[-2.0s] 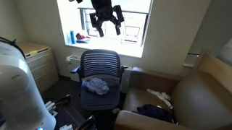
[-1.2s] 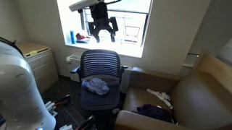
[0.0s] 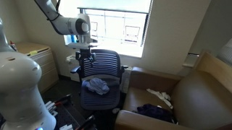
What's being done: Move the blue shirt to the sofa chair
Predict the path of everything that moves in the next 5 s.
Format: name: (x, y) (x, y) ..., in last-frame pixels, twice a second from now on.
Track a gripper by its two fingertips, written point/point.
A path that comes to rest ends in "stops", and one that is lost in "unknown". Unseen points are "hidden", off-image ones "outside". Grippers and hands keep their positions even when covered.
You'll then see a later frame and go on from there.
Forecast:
gripper: (92, 66)/(81, 65) (81, 75)/(71, 75) (80, 77)/(71, 76) (87, 78)/(81, 75) (91, 80)/(85, 77) (96, 78)/(92, 74) (101, 76)/(99, 70) (100, 80)/(98, 74) (95, 86)/(93, 80) (95, 86)/(94, 79) (97, 87)/(97, 80)

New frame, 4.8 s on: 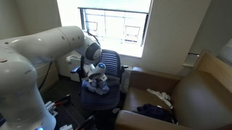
light blue shirt: (97, 86) (97, 86) (97, 86) (97, 86) (97, 87) (102, 87) (106, 80) (114, 72) (121, 68) (135, 72) (160, 80)
gripper: (97, 87)/(97, 81) (98, 88)/(98, 82) (99, 88)/(99, 82) (99, 89)/(99, 84) (99, 88)/(99, 87) (105, 84)/(105, 84) (113, 69)/(113, 69) (119, 53)/(119, 53) (123, 47)/(123, 46) (141, 46)/(141, 45) (177, 54)/(177, 53)

